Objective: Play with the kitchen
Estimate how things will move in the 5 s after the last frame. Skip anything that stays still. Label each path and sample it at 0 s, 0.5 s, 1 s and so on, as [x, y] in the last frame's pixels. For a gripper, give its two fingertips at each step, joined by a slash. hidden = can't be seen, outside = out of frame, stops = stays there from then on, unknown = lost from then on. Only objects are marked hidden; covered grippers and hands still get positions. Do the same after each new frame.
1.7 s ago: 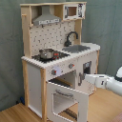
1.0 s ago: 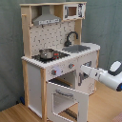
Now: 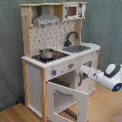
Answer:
gripper: [81, 67]/[87, 70] [79, 66]/[85, 70] [78, 65]/[82, 70] [76, 64]/[80, 69] [76, 62]/[79, 68] [76, 61]/[77, 68] [75, 60]/[75, 68] [73, 62]/[74, 70] [70, 63]/[71, 71] [68, 63]/[70, 70] [70, 62]/[72, 69]

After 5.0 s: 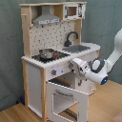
gripper: [70, 62]/[72, 69] [70, 64]/[71, 67] [70, 66]/[70, 66] stops

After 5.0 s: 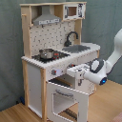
gripper: [70, 66]/[71, 66] [67, 68]/[74, 66] [67, 66]/[73, 65] [67, 65]/[72, 64] [65, 62]/[70, 62] [65, 63]/[69, 63] [63, 63]/[67, 65] [64, 63]/[66, 67] [66, 62]/[67, 68] [68, 62]/[68, 70] [69, 65]/[68, 74]

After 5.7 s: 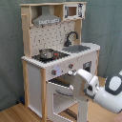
white oven door with window: [67, 107] [67, 107] [67, 107] [67, 107] [67, 107] [67, 107] [67, 107] [67, 107] [68, 105] [69, 103] [69, 101]
gripper: [69, 74]/[68, 83] [69, 81]/[68, 91] [70, 90]/[69, 100] [71, 98]/[70, 109] [70, 105]/[71, 116] [69, 108]/[70, 120] [70, 107]/[71, 119] [74, 105]/[75, 116] [78, 99]/[78, 111] [81, 96]/[81, 107] [81, 91]/[81, 102]

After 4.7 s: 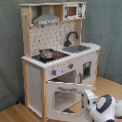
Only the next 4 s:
white oven door with window: [69, 102] [69, 100] [68, 98] [67, 96] [65, 95] [63, 94] stops
gripper: [82, 95]/[82, 106] [79, 90]/[79, 100] [76, 86]/[75, 96] [75, 85]/[75, 94] [73, 85]/[73, 94] [70, 82]/[70, 91] [69, 84]/[69, 93] [69, 81]/[69, 91] [69, 78]/[69, 87]

